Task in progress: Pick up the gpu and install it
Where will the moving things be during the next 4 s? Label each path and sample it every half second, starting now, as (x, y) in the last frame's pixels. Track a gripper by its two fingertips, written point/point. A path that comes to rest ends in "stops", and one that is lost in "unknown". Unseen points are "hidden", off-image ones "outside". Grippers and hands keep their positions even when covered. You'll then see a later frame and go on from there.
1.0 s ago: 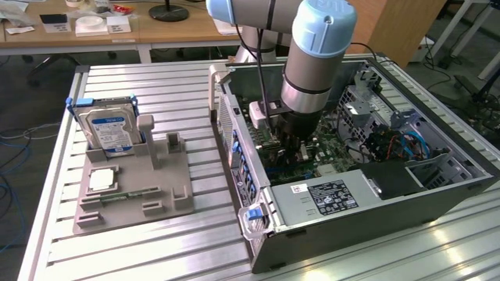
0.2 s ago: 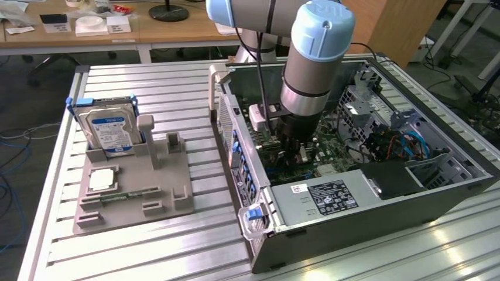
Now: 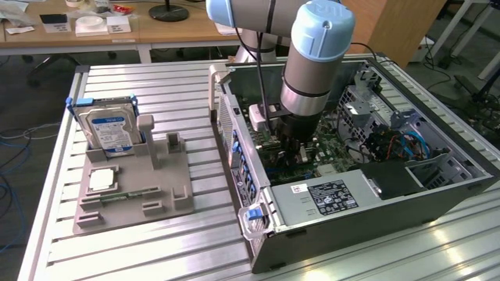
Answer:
gripper: (283, 161)/(286, 168) (283, 161)/(286, 168) (282, 163)/(284, 170) (282, 163)/(284, 170) (282, 161)/(286, 170) (284, 156)/(288, 165) (286, 149)/(290, 158) (287, 145)/(292, 154) (288, 147)/(290, 152)

